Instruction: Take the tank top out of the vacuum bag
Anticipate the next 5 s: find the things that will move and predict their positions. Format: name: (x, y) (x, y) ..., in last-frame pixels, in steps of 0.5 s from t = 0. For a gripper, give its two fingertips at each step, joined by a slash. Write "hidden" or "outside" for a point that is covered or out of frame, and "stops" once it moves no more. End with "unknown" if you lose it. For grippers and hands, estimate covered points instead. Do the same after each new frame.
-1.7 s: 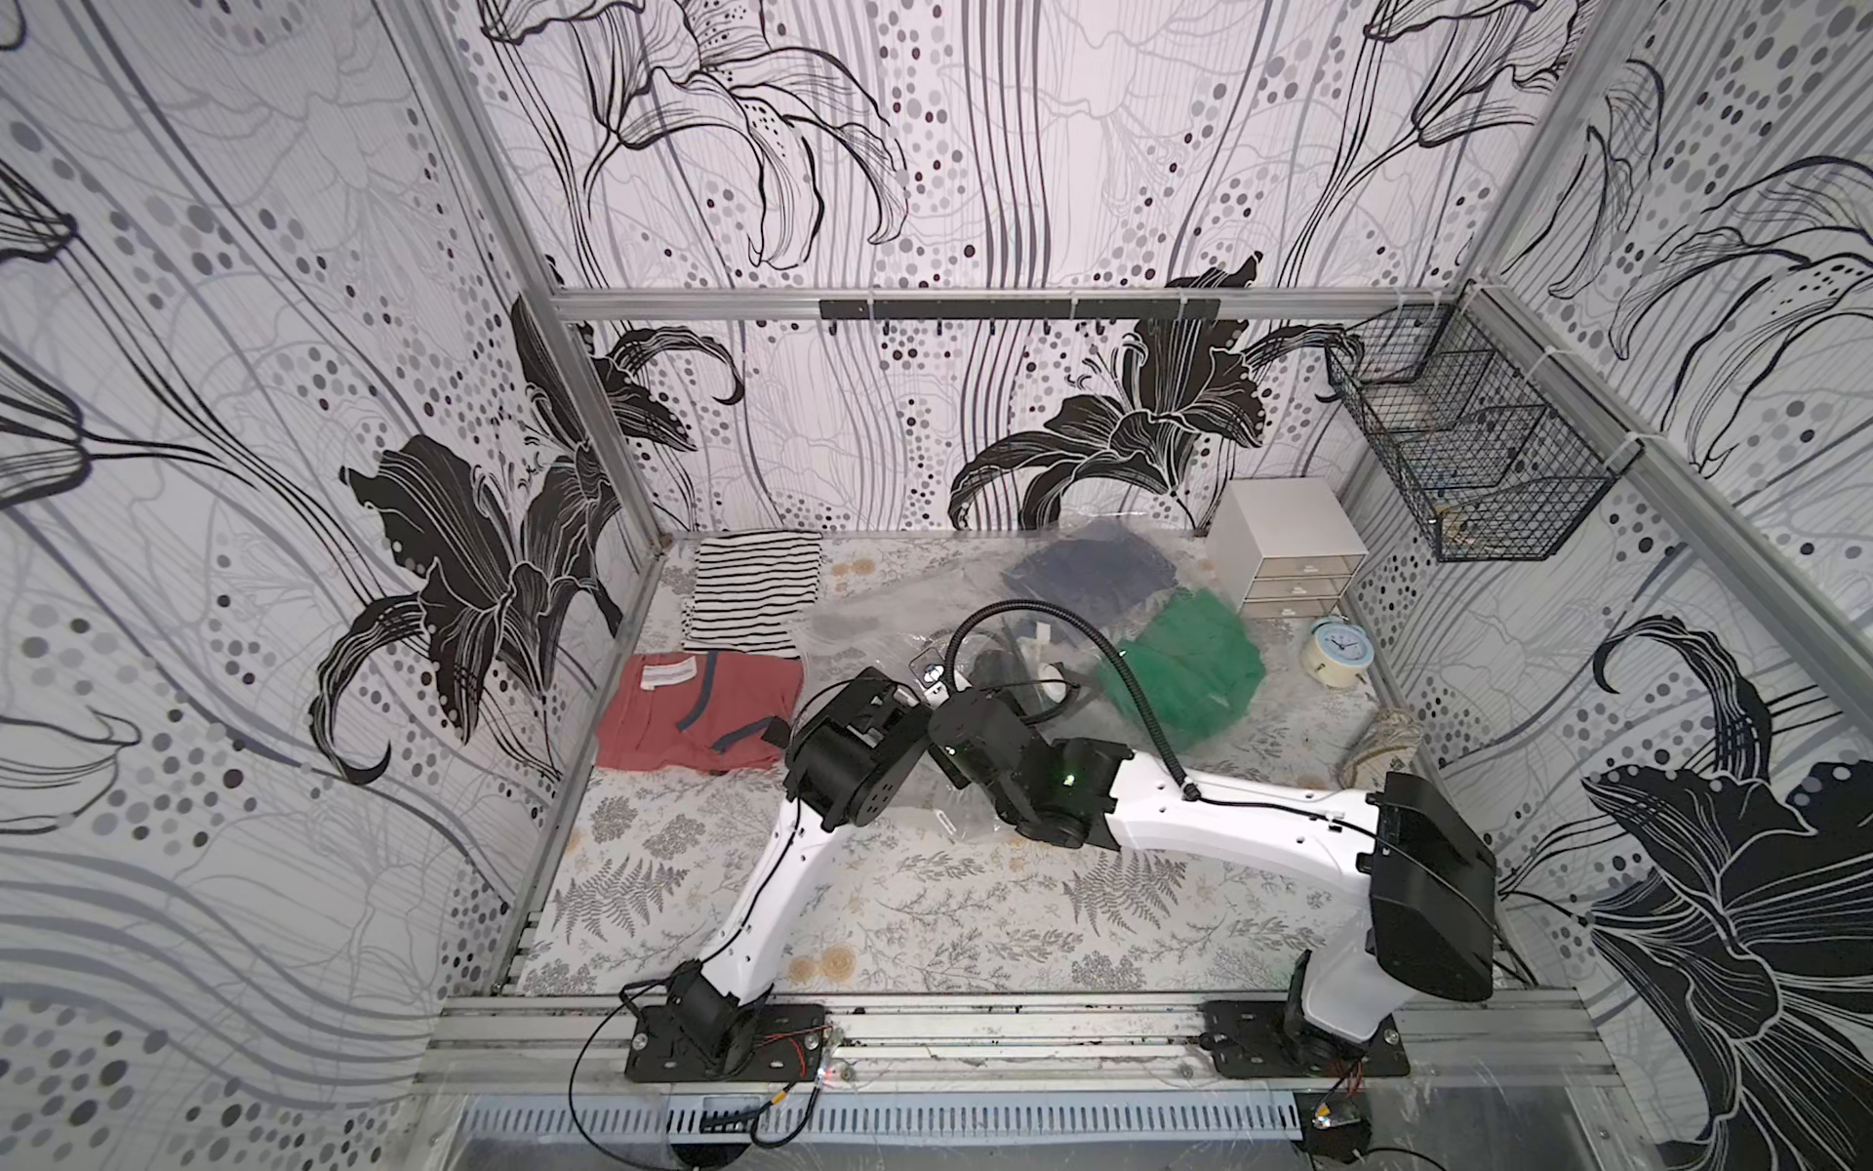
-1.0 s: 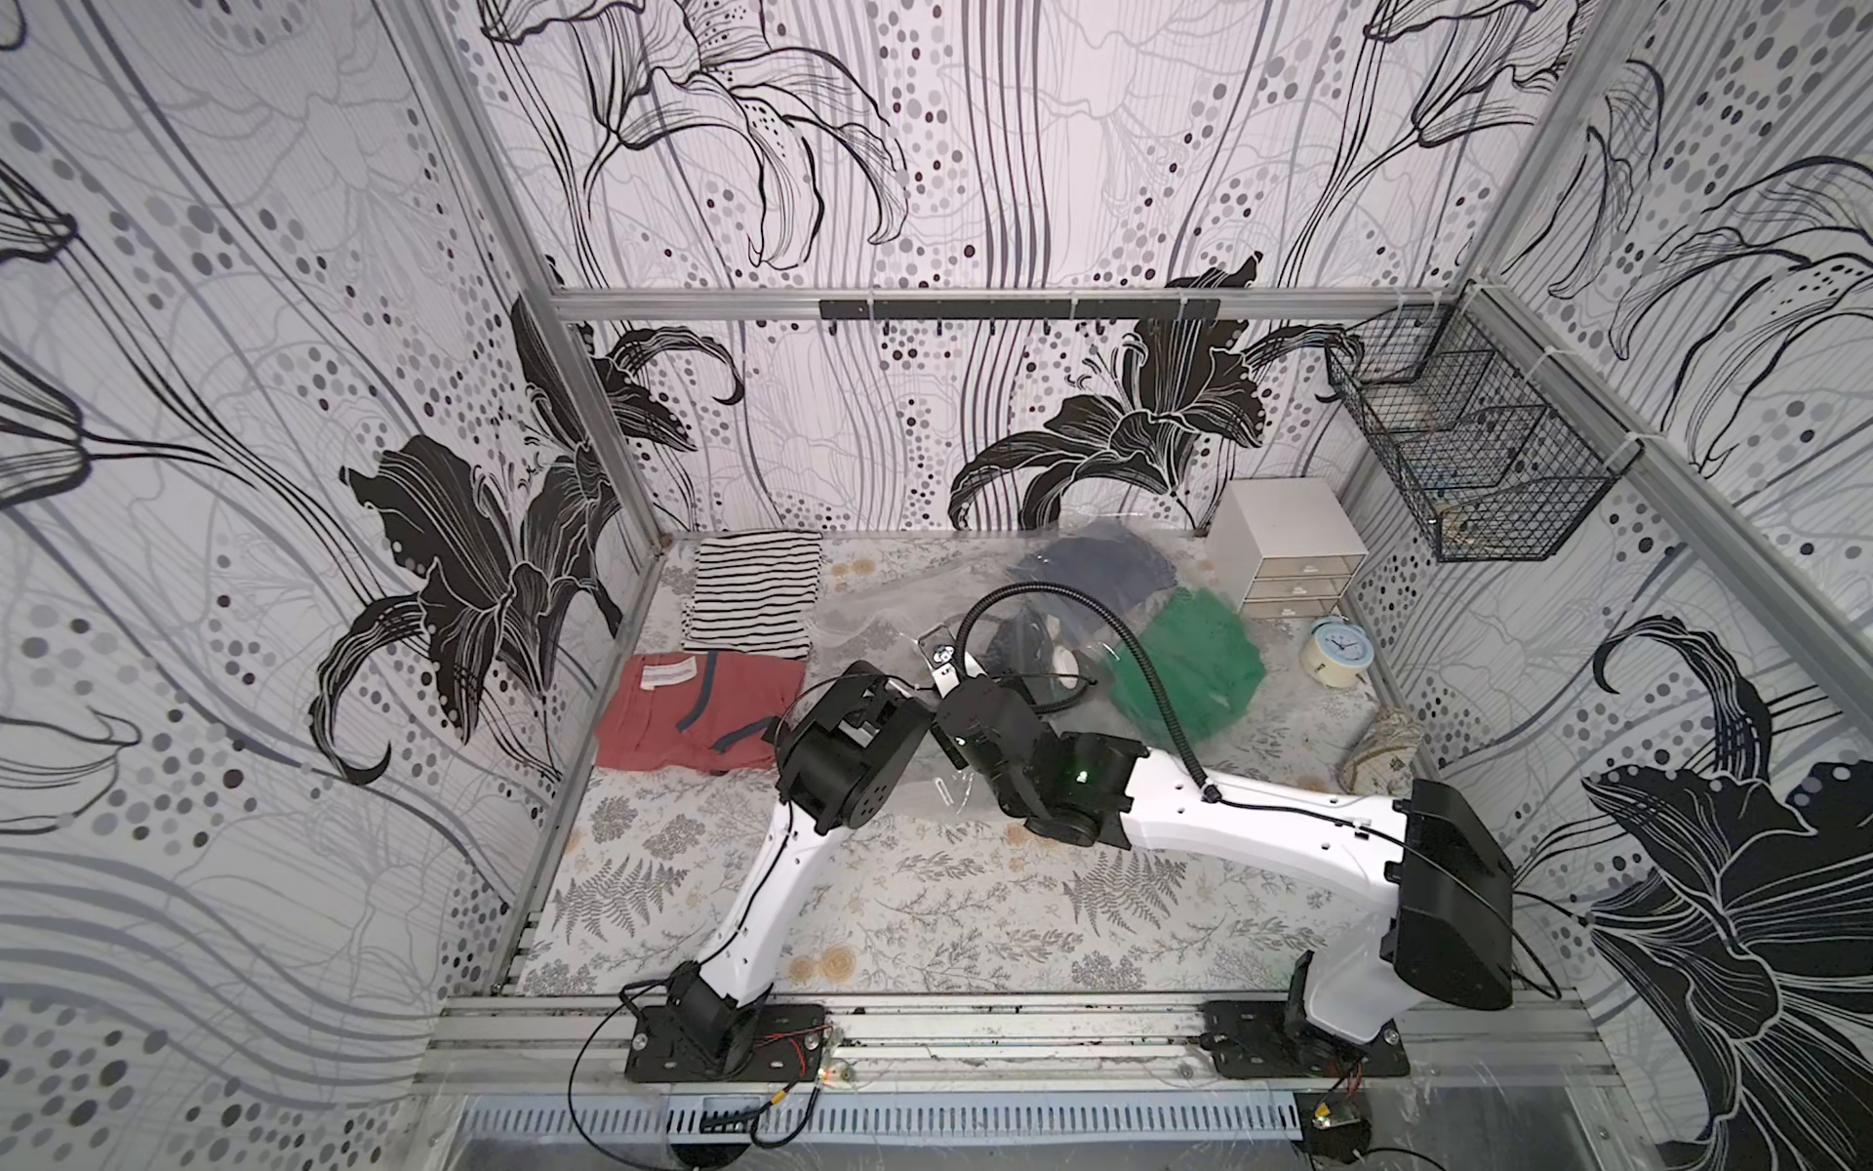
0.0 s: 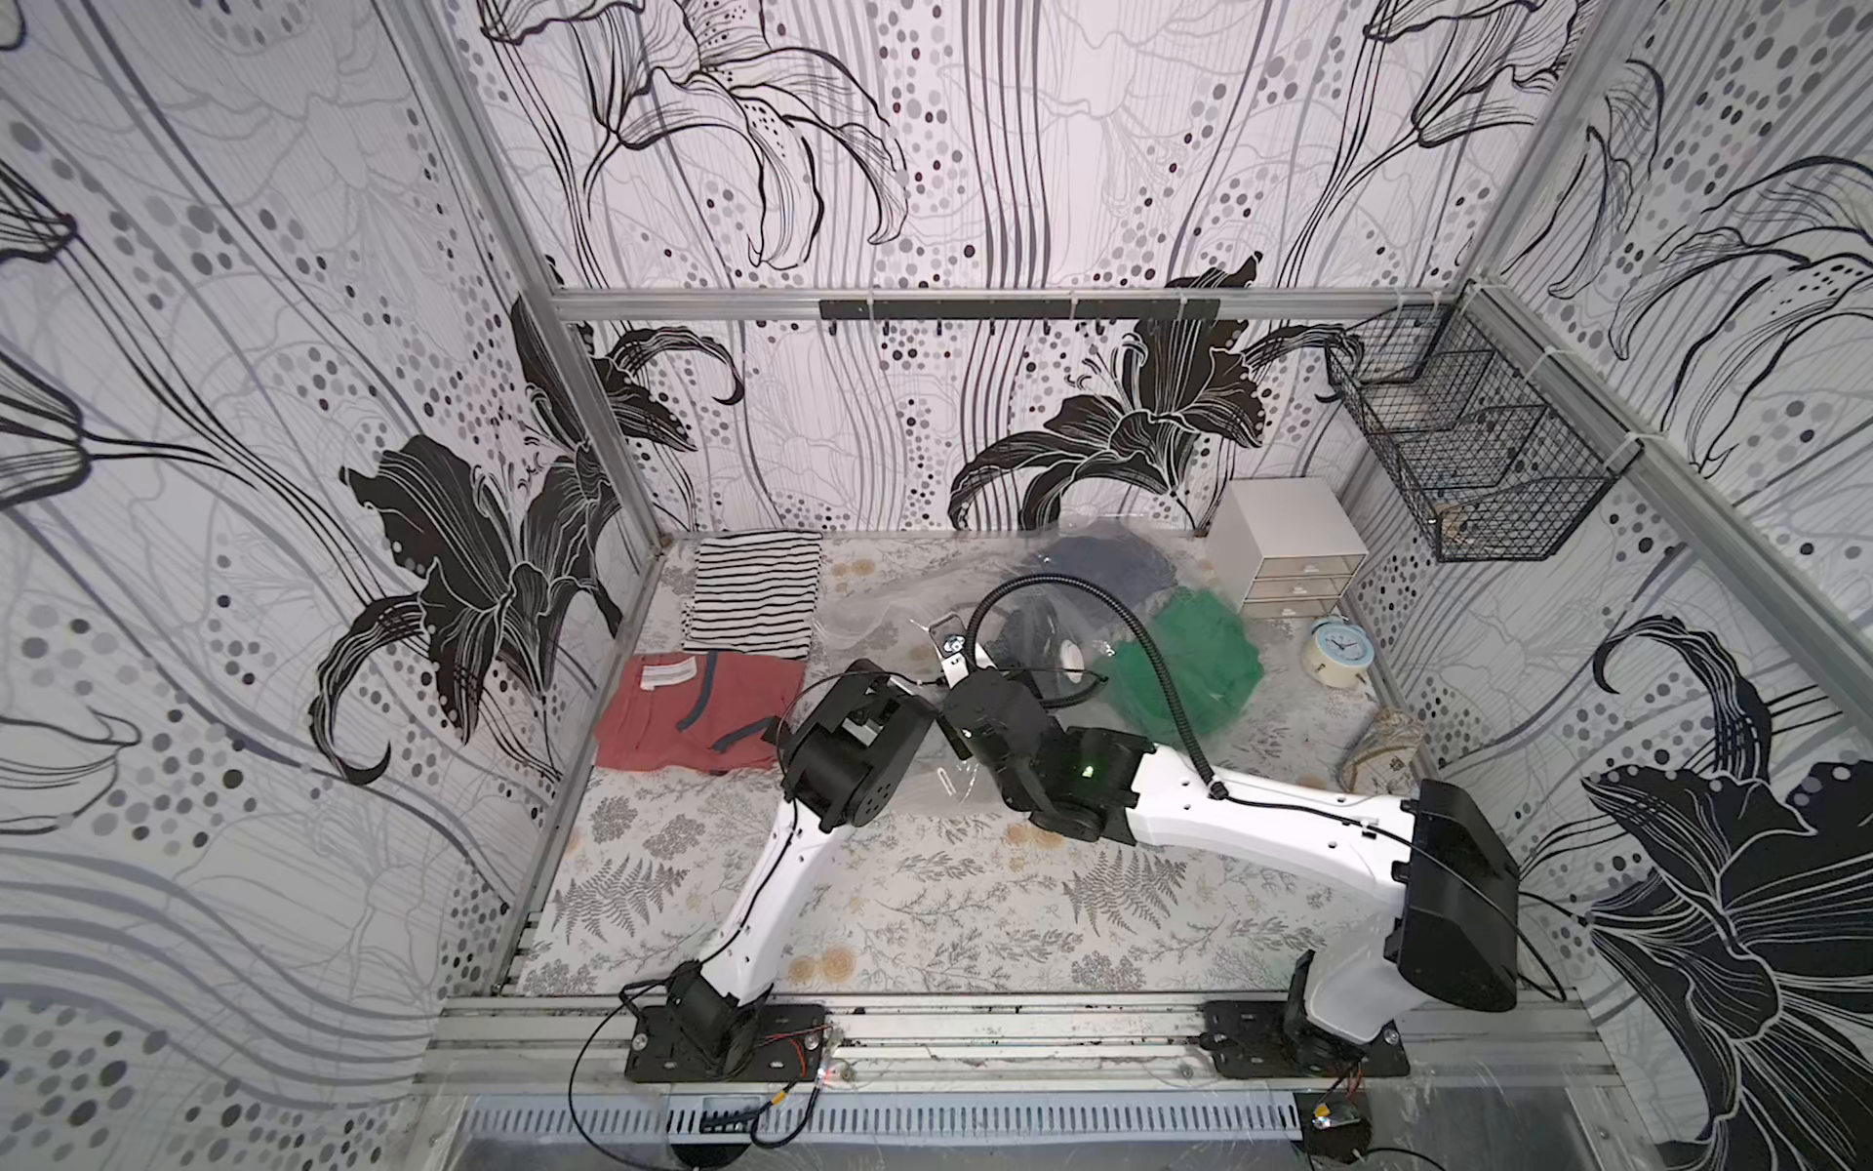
green tank top: (1182, 662) (1168, 666) (1151, 672) (1128, 676) (1120, 676) (1091, 684) (1059, 694) (1057, 694) (1039, 702) (1010, 712) (918, 736)
robot's left gripper: (1088, 680)/(1089, 680) (1068, 711)/(1068, 711) (1062, 720)/(1063, 720) (1032, 688)/(1033, 688) (1021, 733)/(1021, 733) (979, 714)/(979, 714) (930, 723)/(954, 708) (968, 757)/(1005, 727) (991, 735)/(1002, 726) (921, 731)/(922, 730) (840, 772)/(841, 772)

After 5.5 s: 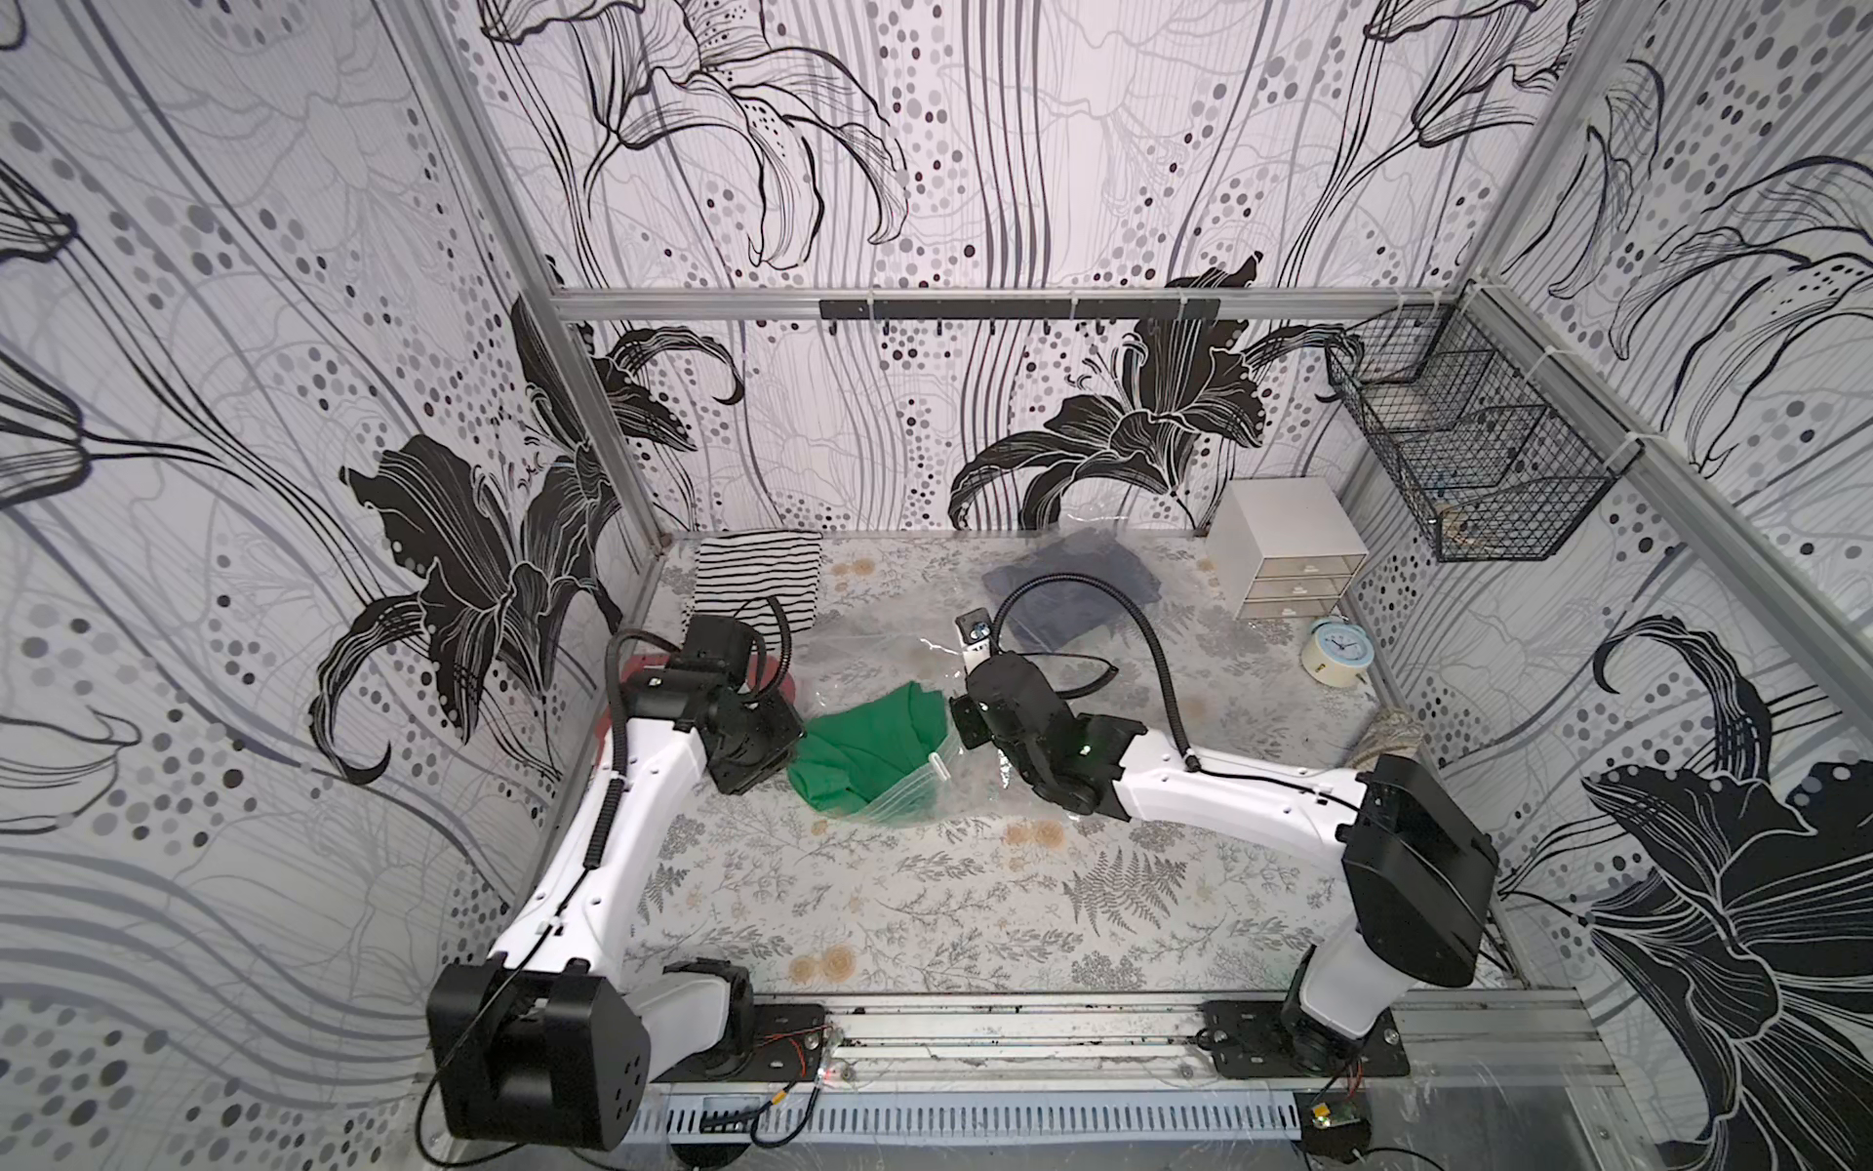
green tank top: (869, 749) (819, 782) (772, 807) (748, 831) (699, 861) stops
robot's left gripper: (790, 757)/(791, 756) (729, 844)/(730, 843) (661, 837)/(663, 836) (626, 858)/(627, 857) (580, 851)/(584, 851) (542, 804)/(583, 802) (692, 680)/(718, 666) (851, 714)/(867, 702) (942, 698)/(956, 690) (995, 634)/(1010, 626) (965, 679)/(982, 668)
robot's right gripper: (969, 670)/(970, 669) (976, 673)/(977, 673) (991, 665)/(992, 665) (1009, 659)/(1010, 658) (1014, 655)/(1015, 654) (1014, 655)/(1015, 654) (1001, 651)/(1002, 651) (983, 659)/(984, 659) (971, 655)/(972, 654) (994, 628)/(995, 628) (979, 643)/(979, 642)

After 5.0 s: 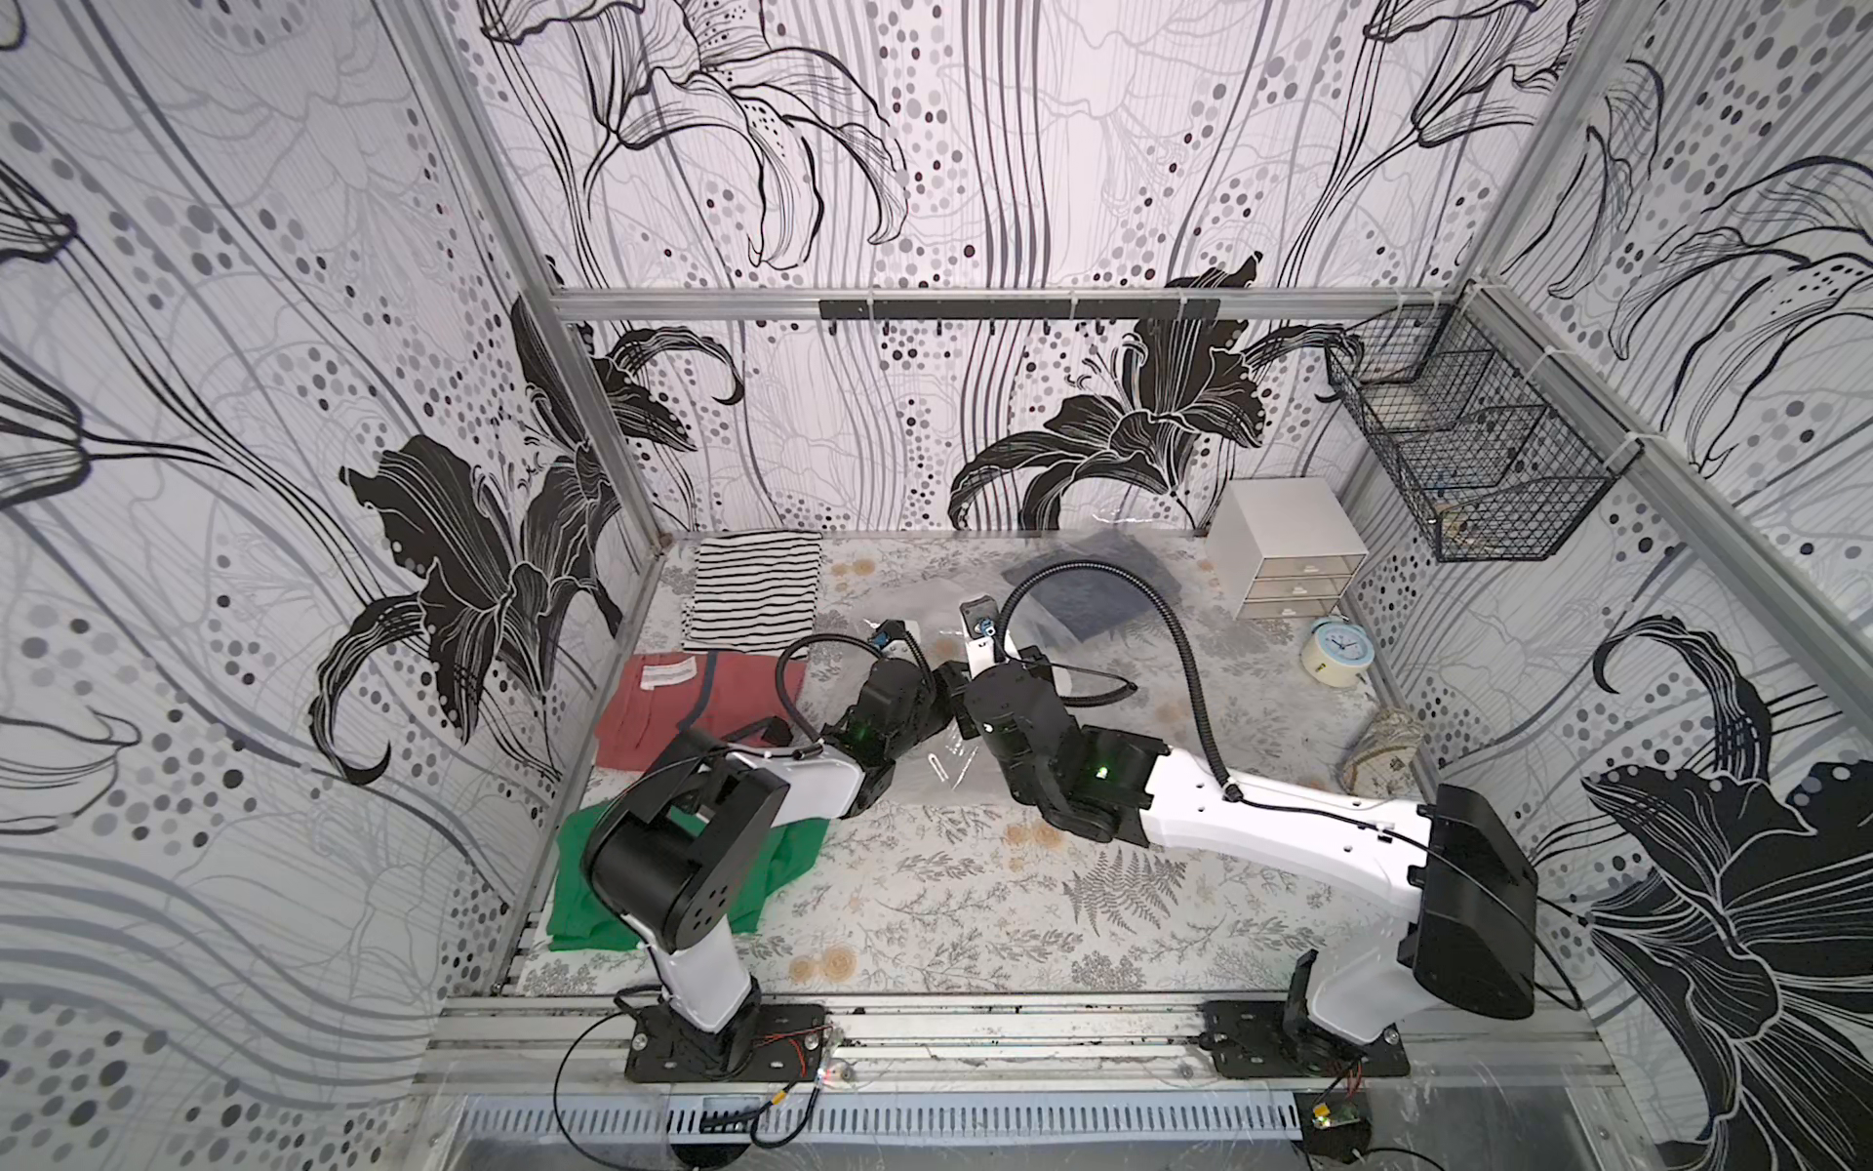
robot's left gripper: (965, 679)/(982, 668) (932, 666)/(941, 660) (948, 723)/(948, 723) (984, 696)/(984, 696) (1012, 672)/(1012, 672) (1014, 671)/(1027, 661) (1019, 656)/(1039, 643) (1031, 641)/(1051, 628) (1040, 637)/(1040, 637) (1031, 650)/(1031, 650) (1030, 653)/(1030, 653)
robot's right gripper: (979, 643)/(979, 642) (957, 655)/(957, 654) (937, 664)/(938, 663) (933, 663)/(934, 662) (918, 667)/(919, 666) (909, 671)/(910, 671) (912, 662)/(913, 662) (915, 658)/(916, 657) (922, 655)/(923, 654) stops

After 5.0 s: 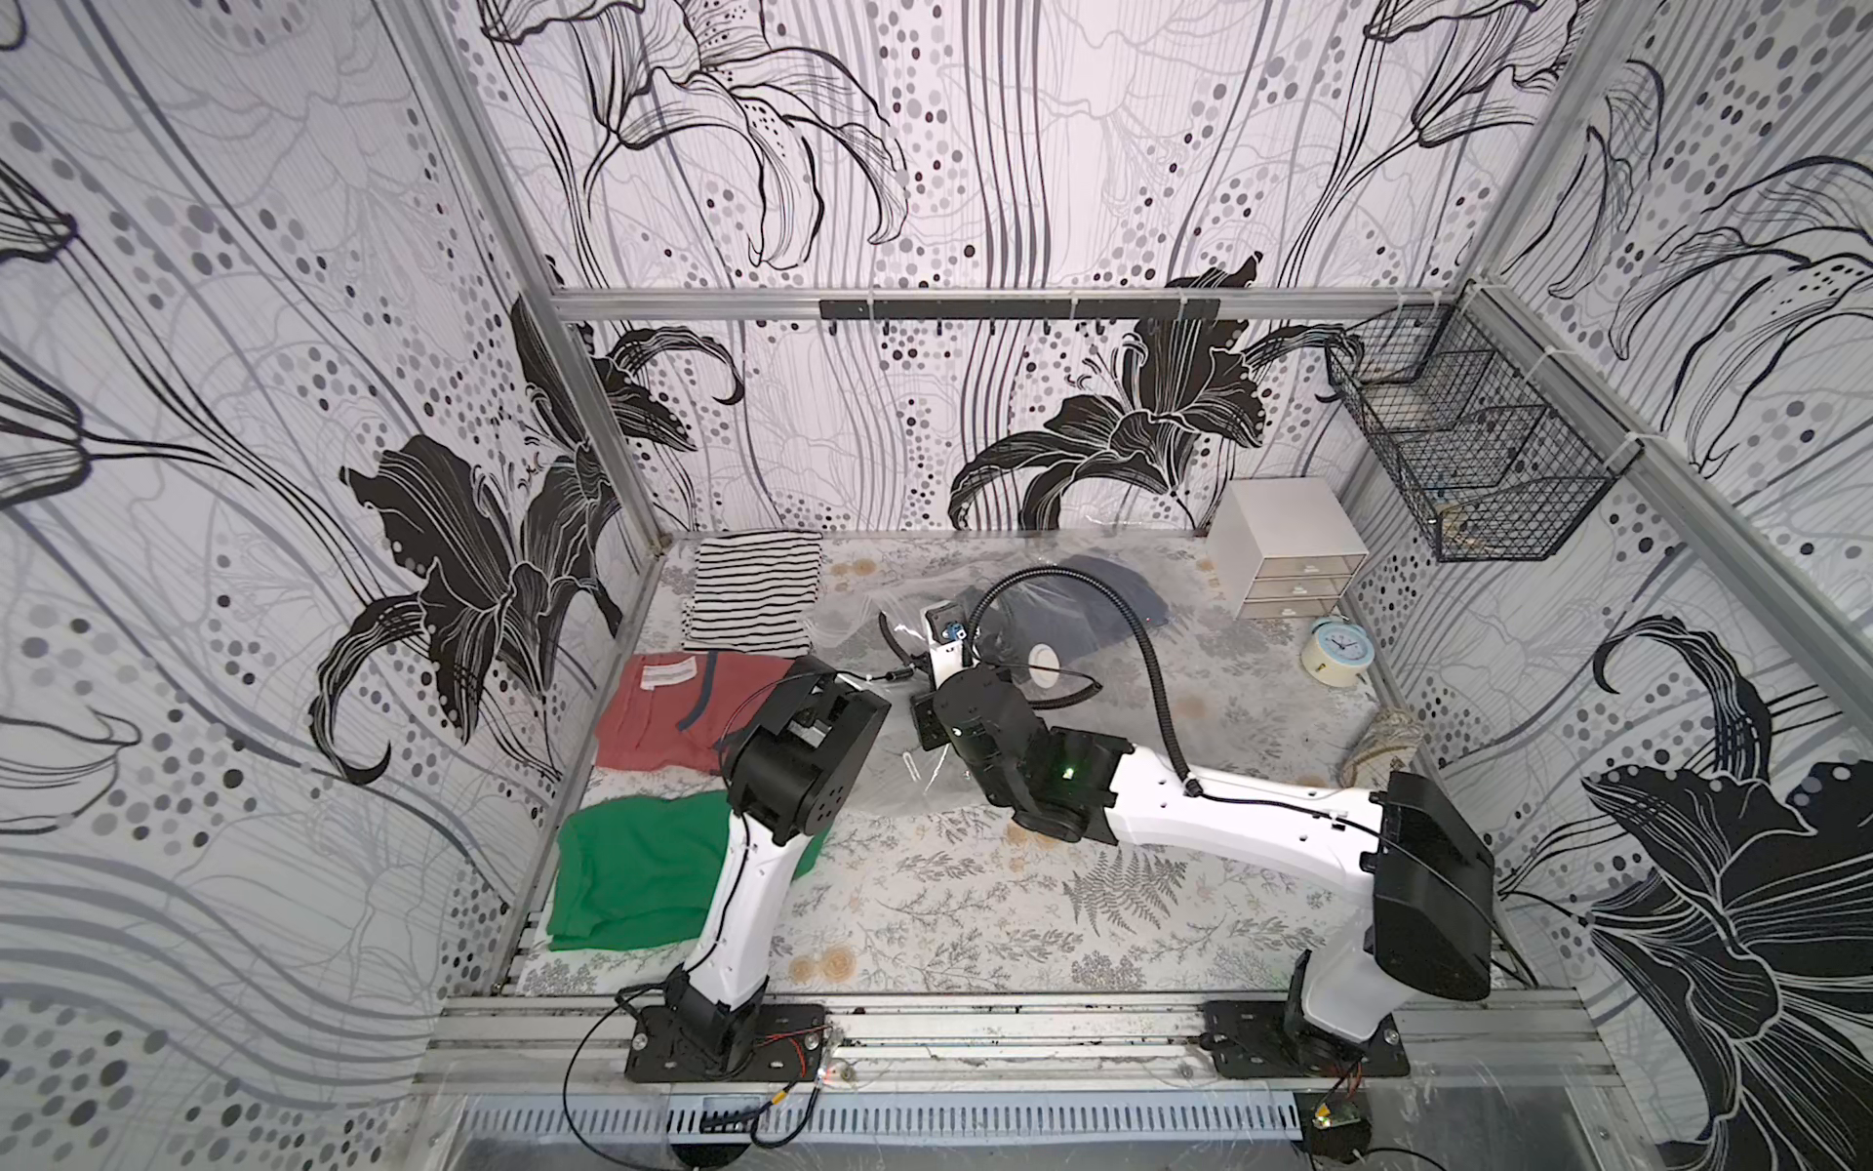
navy blue tank top: (1071, 609) (1049, 641) (1015, 665) (979, 688) (942, 711) (908, 731) (885, 751) (877, 762) (872, 771) stops
robot's left gripper: (1030, 653)/(1030, 653) (994, 703)/(994, 703) (955, 708)/(955, 708) (941, 728)/(941, 728) (917, 727)/(917, 727) (871, 765)/(871, 765) (844, 768)/(844, 768) (810, 805)/(835, 785) (771, 793)/(806, 758) (789, 785)/(829, 753) (786, 785)/(825, 756)
robot's right gripper: (931, 657)/(932, 656) (929, 664)/(930, 664) (941, 656)/(942, 656) (945, 665)/(946, 664) (951, 661)/(951, 660) (944, 679)/(945, 679) (937, 716)/(938, 716) stops

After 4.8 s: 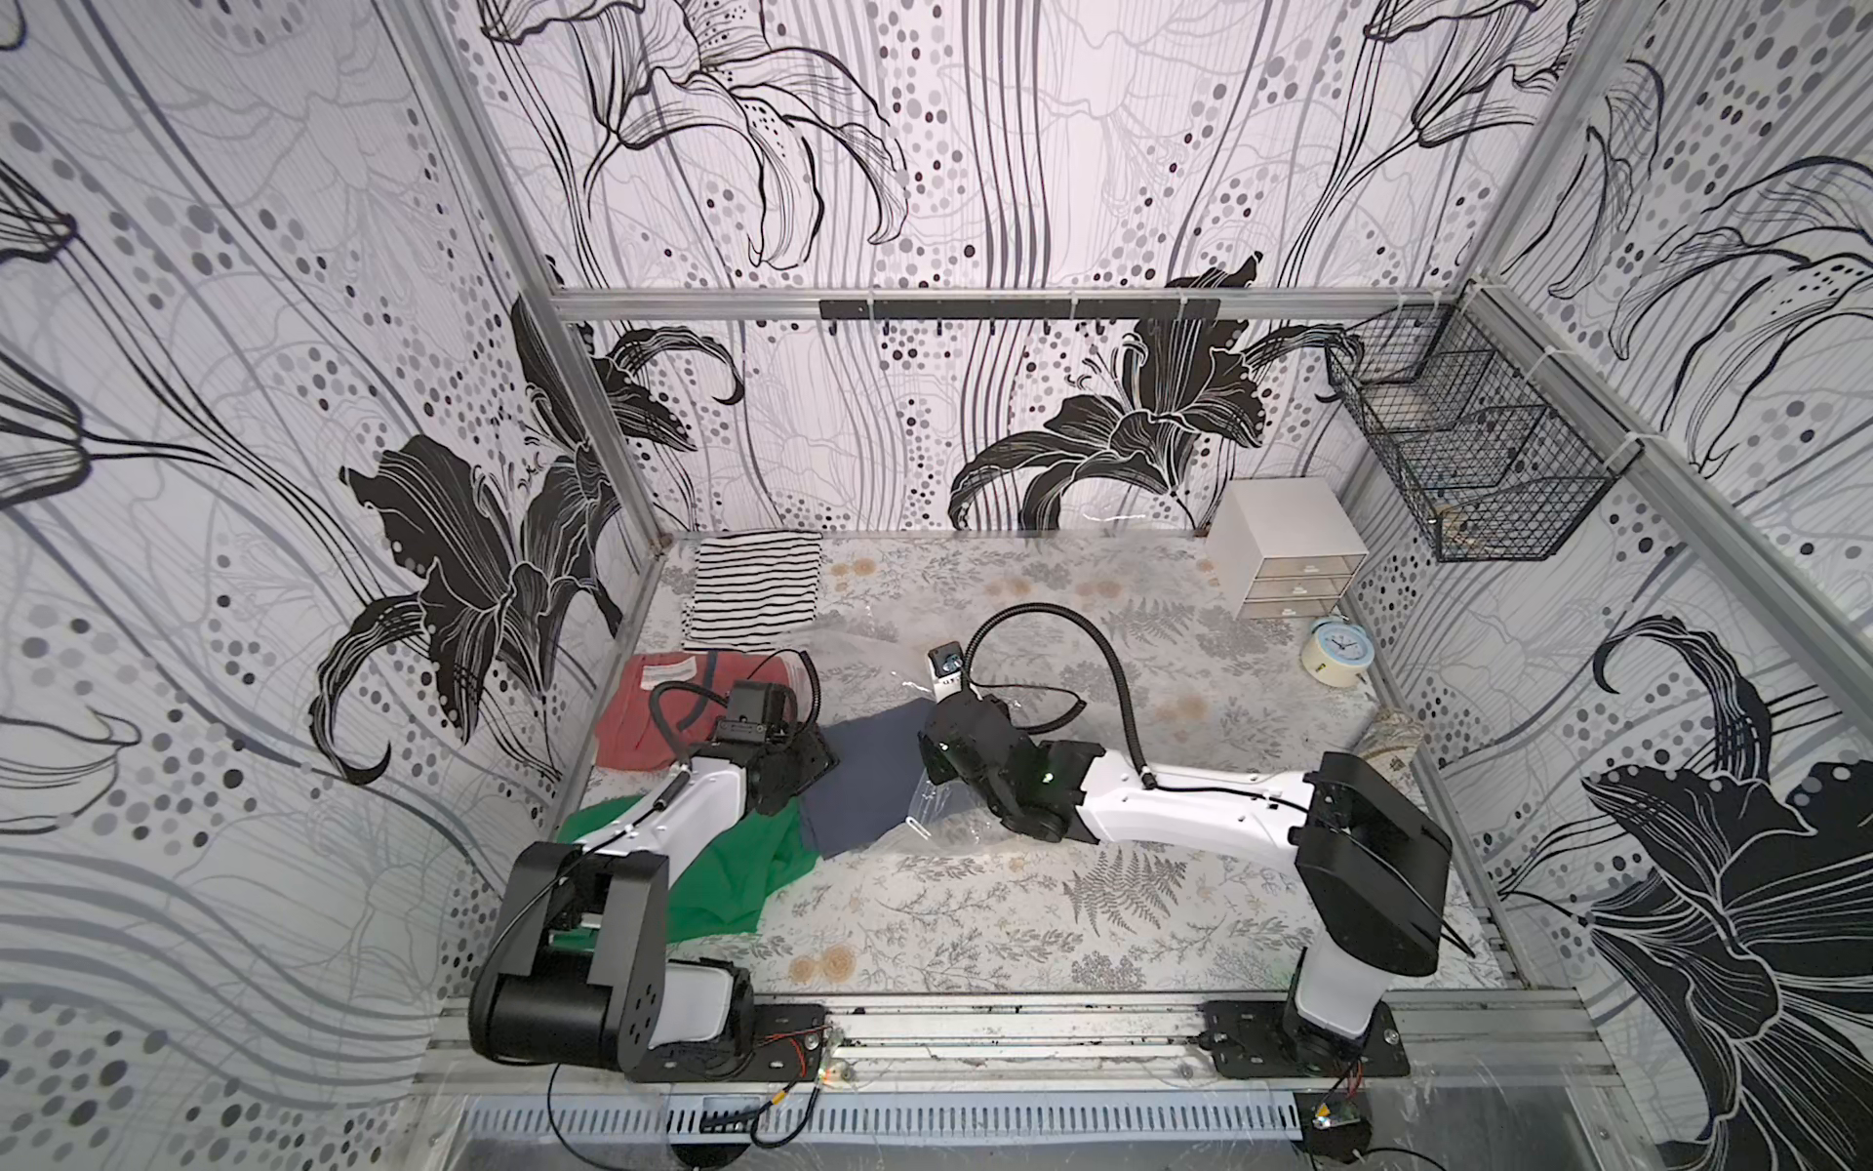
navy blue tank top: (869, 776) (869, 776) (870, 775) (871, 771) (856, 761) (830, 737) (811, 672) (791, 608) (803, 544) (917, 502) (939, 533)
clear plastic vacuum bag: (1004, 688) (1004, 688) (1004, 688) (1004, 688) (1003, 692) (1001, 699) (1001, 707) (1001, 716) (1001, 725) stops
robot's left gripper: (796, 781)/(834, 752) (778, 785)/(820, 756) (804, 775)/(827, 760) (815, 756)/(817, 756) (804, 753)/(805, 752) (762, 703)/(763, 702) (729, 641)/(730, 640) (706, 523)/(707, 522) (770, 476)/(771, 476) (890, 431)/(891, 430) (858, 510)/(859, 509)
robot's right gripper: (938, 709)/(939, 708) (937, 708)/(938, 708) (939, 708)/(940, 708) (939, 708)/(940, 708) (937, 712)/(938, 712) (913, 736)/(962, 711) (947, 726)/(999, 705) (907, 782)/(944, 732) (1002, 700)/(1060, 672) (1069, 687)/(1132, 688) (1064, 683)/(1127, 684)

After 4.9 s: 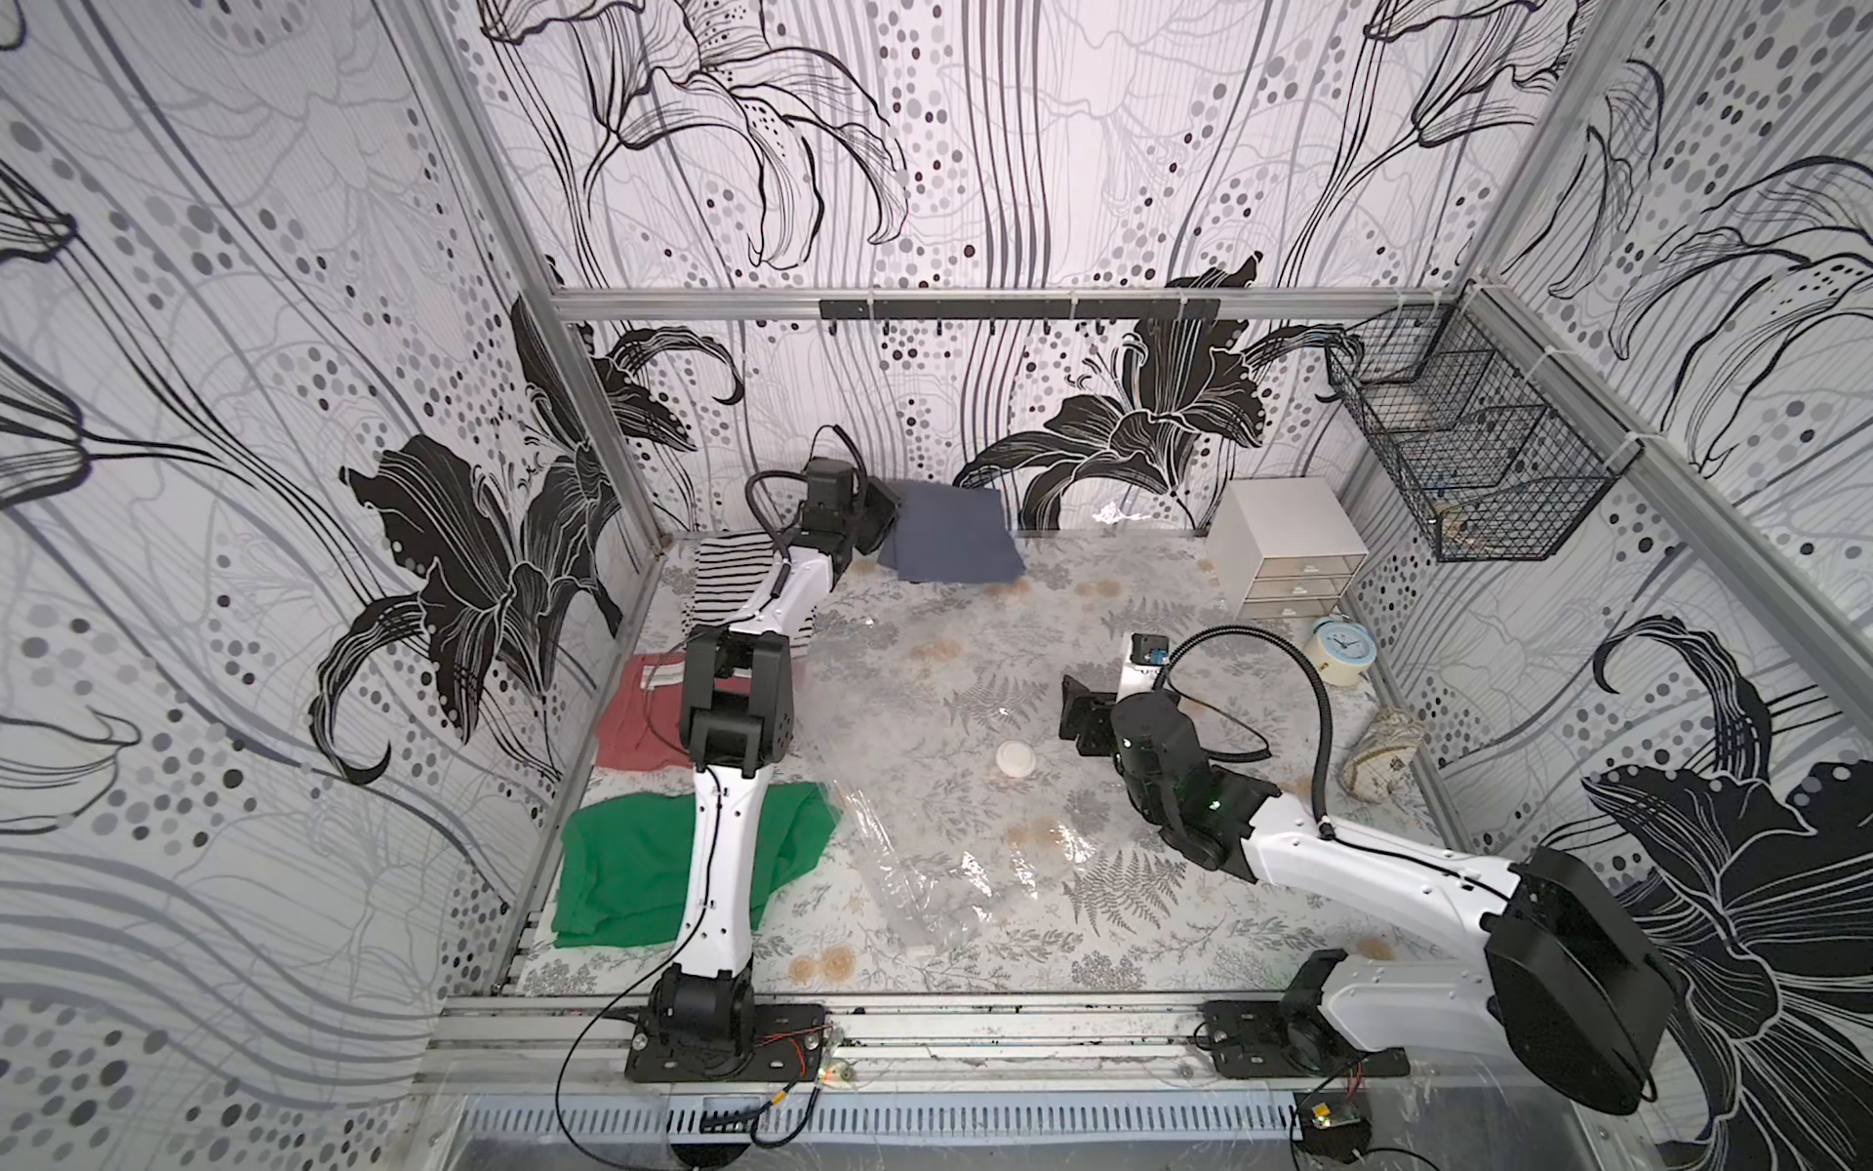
navy blue tank top: (945, 533) (916, 534) (918, 526) (1013, 493) (972, 530) (930, 566) (906, 578) stops
robot's left gripper: (882, 495)/(882, 494) (823, 549)/(823, 548) (884, 446)/(884, 445) (972, 439)/(973, 438) (860, 568)/(860, 567) (848, 545)/(849, 544) (813, 558)/(831, 542) (784, 502)/(834, 467) (747, 632)/(823, 617) (661, 766)/(737, 737) (655, 748)/(724, 714)
robot's right gripper: (1065, 683)/(1128, 684) (1056, 684)/(1118, 684) (1051, 684)/(1112, 683) (1055, 677)/(1117, 675) (1054, 680)/(1116, 678) (1050, 680)/(1112, 677) (1051, 680)/(1113, 678) (1128, 624)/(1195, 636) (1173, 650)/(1246, 656) (1210, 679)/(1284, 690) (1257, 706)/(1330, 729)

